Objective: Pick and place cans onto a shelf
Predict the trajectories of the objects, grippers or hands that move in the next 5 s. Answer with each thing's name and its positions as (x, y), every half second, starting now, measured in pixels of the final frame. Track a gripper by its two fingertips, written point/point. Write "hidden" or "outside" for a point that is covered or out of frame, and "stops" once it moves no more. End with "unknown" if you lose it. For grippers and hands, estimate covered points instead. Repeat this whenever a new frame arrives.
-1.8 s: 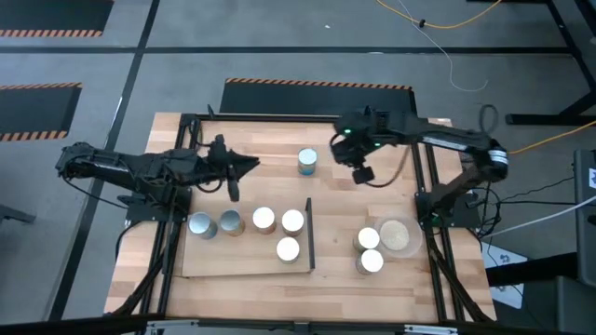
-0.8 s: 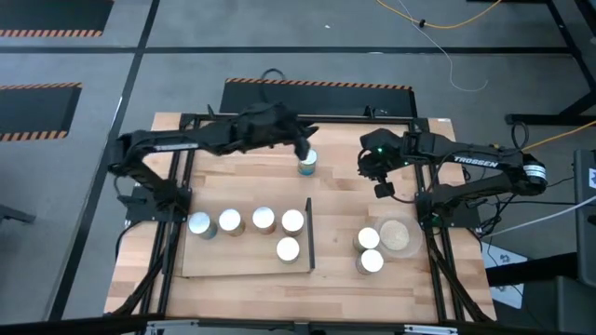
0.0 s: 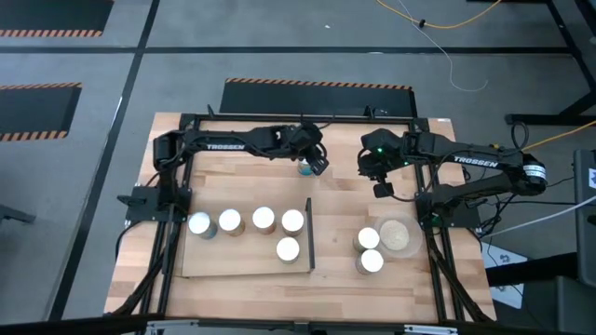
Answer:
blue-labelled can: (307, 162) (307, 162) (307, 162) hidden hidden hidden hidden (304, 168) (292, 182) (272, 227) (257, 259)
robot's left gripper: (317, 148)/(321, 152) (314, 158)/(318, 163) (312, 160)/(316, 164) (309, 161)/(313, 166) (311, 163)/(311, 164) (311, 166)/(311, 166) (313, 171)/(313, 171) (309, 169)/(309, 169) (289, 180)/(289, 180) (265, 230)/(265, 230) (251, 266)/(251, 266)

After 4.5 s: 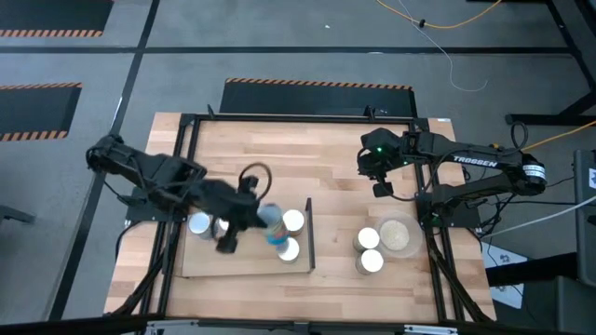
blue-labelled can: (273, 225) (258, 257) (258, 259) stops
robot's left gripper: (267, 226)/(267, 226) (251, 264)/(251, 264) (255, 273)/(255, 273) (255, 269)/(255, 269) (253, 271)/(253, 271) (255, 270)/(255, 270) (254, 270)/(254, 270) (255, 269)/(253, 270) (255, 270)/(255, 270) (261, 274)/(260, 275) (278, 256)/(276, 263)

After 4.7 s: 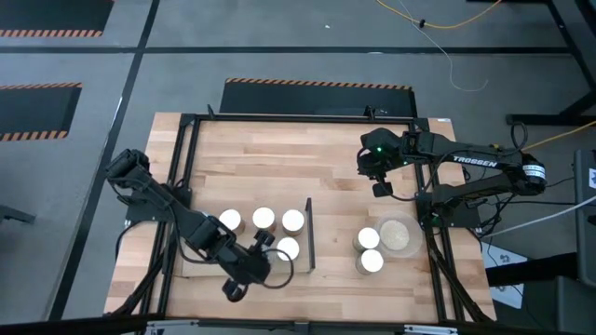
robot's left gripper: (270, 270)/(268, 274) (276, 245)/(274, 252) (271, 245)/(269, 252) (268, 247)/(266, 253) (265, 246)/(263, 252) (263, 247)/(263, 248) (265, 242)/(265, 242) (263, 240)/(263, 240) (262, 238)/(263, 242) (267, 238)/(267, 242) (277, 231)/(277, 235)

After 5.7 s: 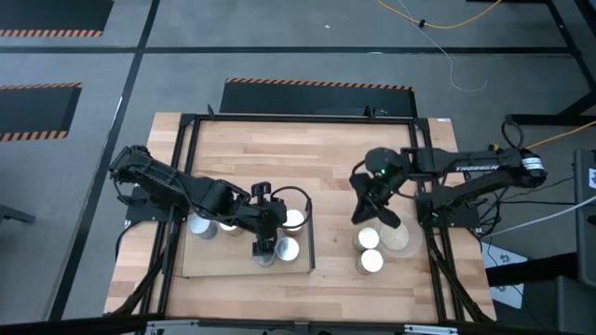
green-labelled can: (366, 240) (366, 240) (366, 240) (366, 240) (366, 240) (366, 240) (366, 240) (366, 240) (353, 223) (331, 195) (303, 174)
robot's left gripper: (282, 219)/(282, 223) (281, 219)/(282, 223) (281, 219)/(282, 223) (281, 219)/(282, 223) (282, 220)/(283, 224) (282, 220)/(283, 224) (283, 220)/(283, 224) (283, 220)/(283, 224) (263, 206)/(263, 210) (242, 202)/(242, 205) (240, 193)/(240, 196)
robot's right gripper: (354, 223)/(352, 221) (375, 222)/(375, 219) (376, 218)/(377, 215) (374, 223)/(374, 220) (372, 228)/(372, 225) (372, 229)/(372, 226) (371, 230)/(371, 227) (370, 230)/(370, 228) (369, 228)/(369, 228) (350, 203)/(350, 203) (306, 148)/(306, 148)

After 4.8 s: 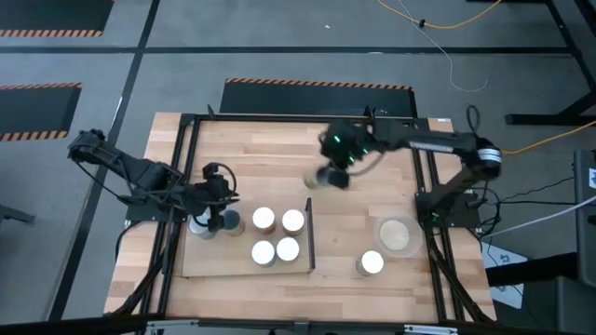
green-labelled can: (318, 178) (281, 169) (269, 171) (272, 172) stops
robot's left gripper: (240, 196)/(240, 199) (240, 192)/(240, 196) (240, 192)/(240, 196) (240, 192)/(240, 196) (240, 192)/(240, 196) (240, 192)/(240, 196) (240, 193)/(240, 196) (240, 193)/(241, 196) (240, 193)/(241, 196) (248, 186)/(249, 190) (272, 163)/(274, 166)
robot's right gripper: (328, 168)/(328, 168) (279, 143)/(279, 143) (275, 158)/(275, 158) (277, 160)/(277, 159) (277, 161)/(277, 160) (273, 159)/(273, 157) (277, 154)/(277, 153) (311, 193)/(311, 191) (351, 237)/(350, 235) (367, 247)/(367, 245) (371, 241)/(370, 239)

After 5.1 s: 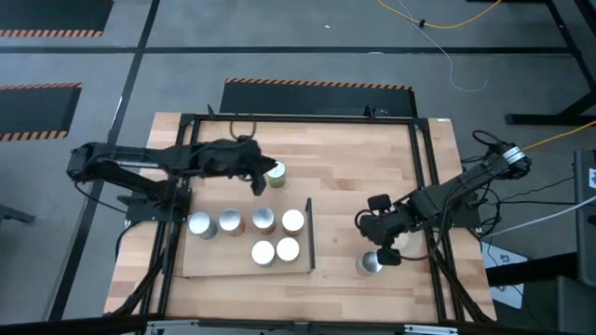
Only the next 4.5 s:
robot's left gripper: (276, 161)/(277, 164) (297, 159)/(298, 162) (301, 147)/(303, 151) (283, 143)/(287, 147) (290, 165)/(294, 169) (284, 166)/(288, 171) (283, 166)/(288, 171) (284, 170)/(288, 175) (281, 172)/(284, 175) (282, 174)/(282, 174)

